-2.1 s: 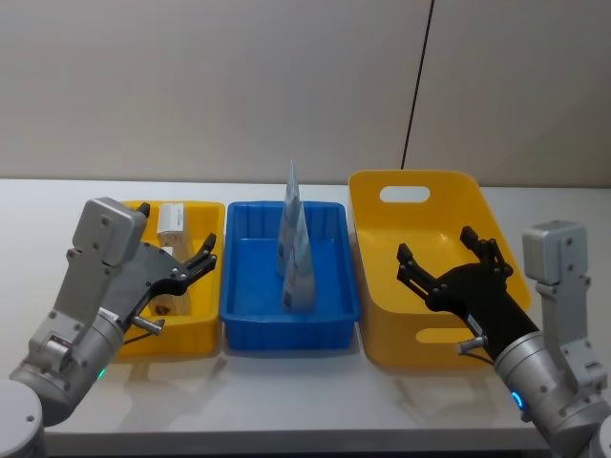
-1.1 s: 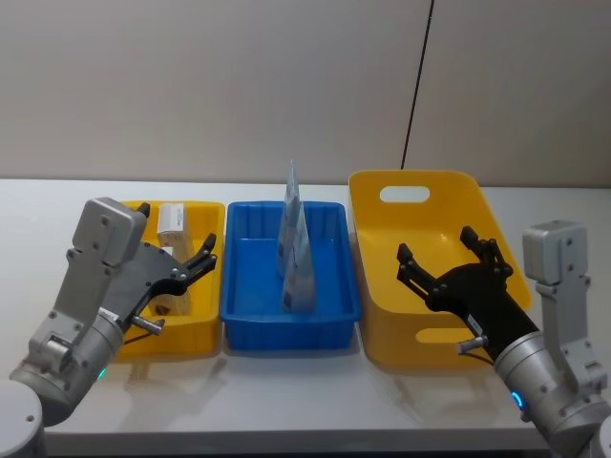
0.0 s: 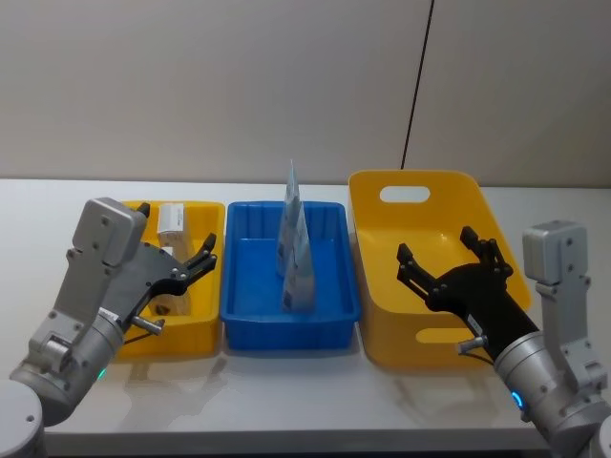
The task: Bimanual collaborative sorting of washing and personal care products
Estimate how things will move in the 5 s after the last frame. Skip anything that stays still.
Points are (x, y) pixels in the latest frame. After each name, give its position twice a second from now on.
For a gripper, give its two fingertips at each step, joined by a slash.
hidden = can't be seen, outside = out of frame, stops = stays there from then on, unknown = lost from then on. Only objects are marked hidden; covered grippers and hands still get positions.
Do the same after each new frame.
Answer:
robot's left gripper: (148, 207)/(210, 238) (148, 207)/(210, 238) (148, 207)/(210, 238) (148, 207)/(210, 238) (148, 207)/(210, 238) (148, 207)/(210, 238) (148, 210)/(210, 241) (149, 229)/(209, 255) (147, 245)/(206, 264) (138, 254)/(197, 266) (127, 262)/(186, 270)

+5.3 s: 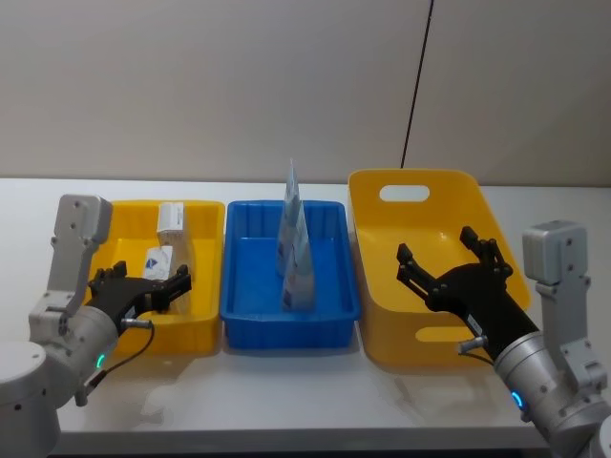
white marbled soap box: (166, 281) (166, 281) (166, 281) (166, 281) (166, 280) (165, 278) (164, 276) (156, 256) (154, 220) (174, 194) (207, 193)
robot's left gripper: (124, 266)/(182, 271) (123, 268)/(180, 273) (126, 270)/(182, 275) (128, 269)/(184, 274) (140, 270)/(174, 273) (147, 271)/(168, 273) (146, 270)/(168, 272) (137, 241)/(159, 246) (133, 198)/(155, 207) (152, 158)/(173, 171) (180, 140)/(199, 158)

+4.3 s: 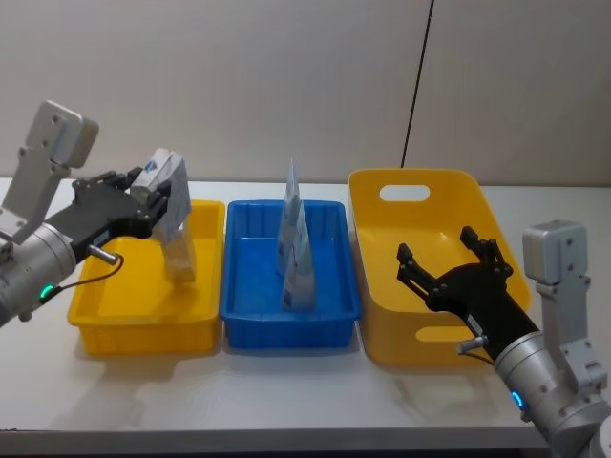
white marbled soap box: (161, 195) (194, 194) (227, 193) (258, 202) (282, 252) (306, 302) (323, 338) (326, 345) stops
robot's left gripper: (144, 171)/(166, 183) (167, 144)/(187, 160) (199, 143)/(215, 164) (236, 175)/(248, 201) (277, 239)/(281, 269) (294, 282)/(295, 312) (302, 298)/(303, 328) (306, 306)/(307, 334) stops

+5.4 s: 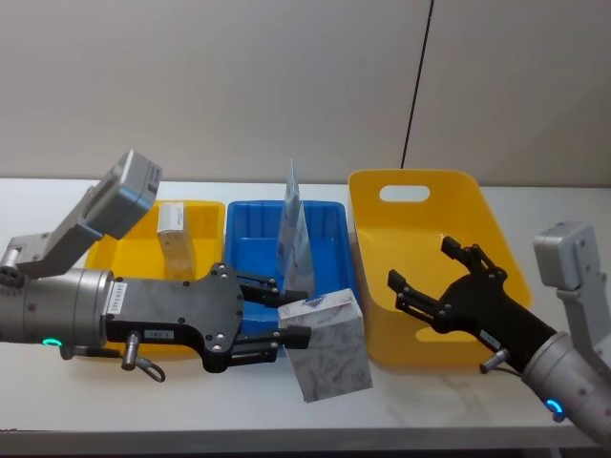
robot's left gripper: (306, 305)/(308, 333) (306, 305)/(308, 333) (306, 305)/(308, 333) (306, 305)/(308, 333) (306, 305)/(308, 333) (306, 305)/(308, 333) (306, 305)/(308, 333) (306, 305)/(308, 333) (306, 305)/(308, 333) (306, 304)/(308, 333) (307, 292)/(310, 348)
robot's right gripper: (392, 275)/(444, 241) (395, 311)/(435, 262) (408, 359)/(429, 295) (413, 394)/(420, 320) (397, 401)/(402, 324) (377, 406)/(382, 329) (357, 399)/(363, 323) (336, 393)/(343, 318) (327, 383)/(333, 323) (326, 366)/(329, 338) (325, 366)/(328, 339)

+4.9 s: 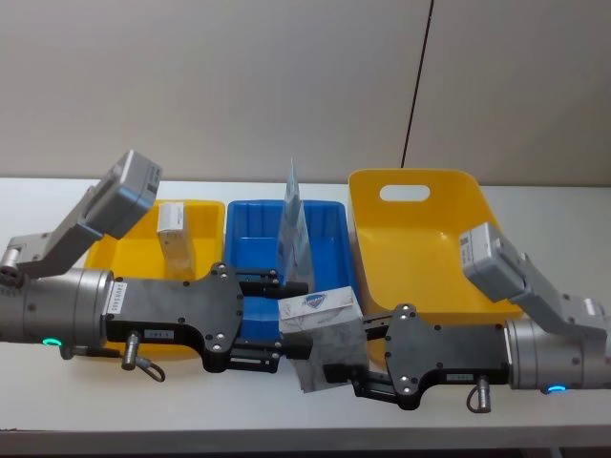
white marbled soap box: (324, 339) (324, 338) (334, 324) (348, 293) (378, 251) (417, 216) (458, 190) (476, 185) (471, 194) (457, 207) (442, 222)
robot's left gripper: (307, 295)/(310, 344) (294, 274)/(302, 346) (259, 243)/(280, 306) (226, 220)/(262, 271) (209, 219)/(252, 261) (210, 227)/(254, 266) (209, 230)/(254, 268) stops
robot's right gripper: (326, 366)/(328, 339) (326, 364)/(330, 337) (334, 353)/(341, 329) (347, 317)/(359, 297) (374, 273)/(390, 258) (408, 235)/(428, 225) (449, 205)/(472, 200) (472, 202)/(496, 199) (458, 217)/(481, 213) (446, 227)/(468, 223) (437, 244)/(458, 240)

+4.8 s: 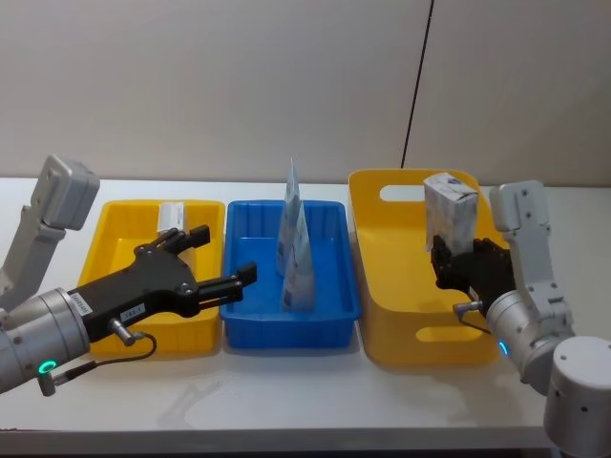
white marbled soap box: (450, 216) (431, 232) (411, 249) (392, 266) stops
robot's right gripper: (440, 239)/(462, 234) (434, 251)/(455, 247) (432, 255)/(454, 251) (418, 259)/(466, 250) (414, 260)/(470, 250) (398, 254)/(454, 241) (375, 241)/(431, 227) (344, 247)/(399, 233) (317, 255)/(372, 238) (292, 249)/(348, 227) (278, 251)/(332, 230)

